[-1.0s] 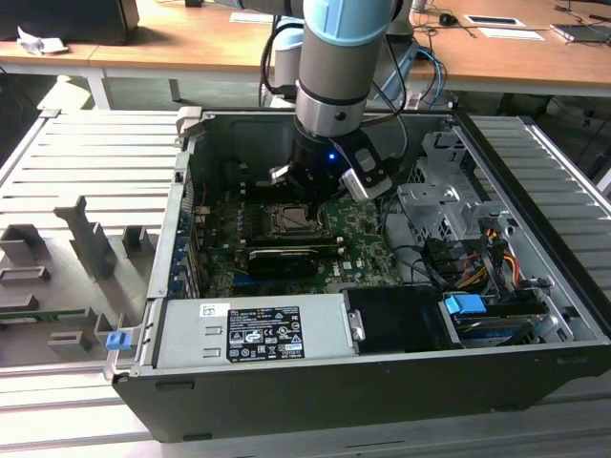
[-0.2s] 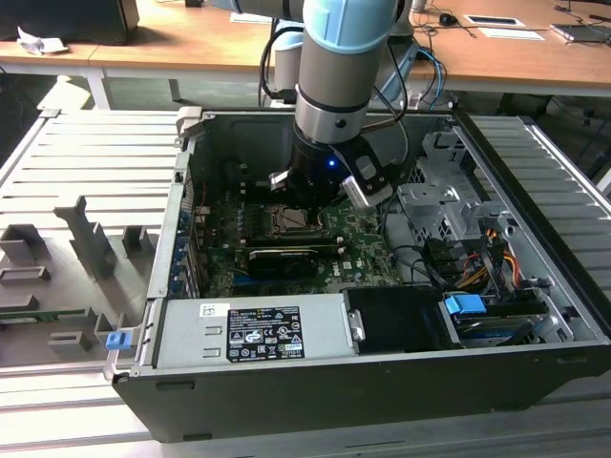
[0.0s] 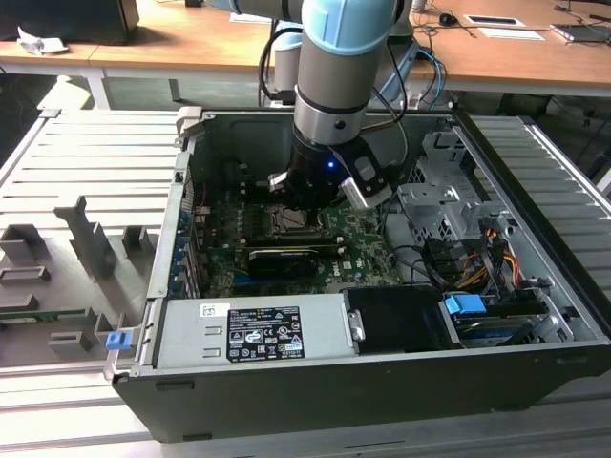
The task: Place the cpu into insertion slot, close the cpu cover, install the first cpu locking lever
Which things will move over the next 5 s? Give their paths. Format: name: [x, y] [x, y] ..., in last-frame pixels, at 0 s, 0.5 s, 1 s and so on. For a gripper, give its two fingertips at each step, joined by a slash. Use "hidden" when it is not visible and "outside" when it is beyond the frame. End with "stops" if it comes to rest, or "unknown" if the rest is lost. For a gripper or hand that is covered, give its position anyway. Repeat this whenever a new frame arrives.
metal cpu locking lever: [320, 220] [316, 221] [311, 222] [306, 223] [303, 225] stops
gripper: [309, 226]/[309, 226] [303, 227]/[303, 227] [300, 227]/[299, 227] [292, 227]/[292, 227] [283, 230]/[283, 230] stops

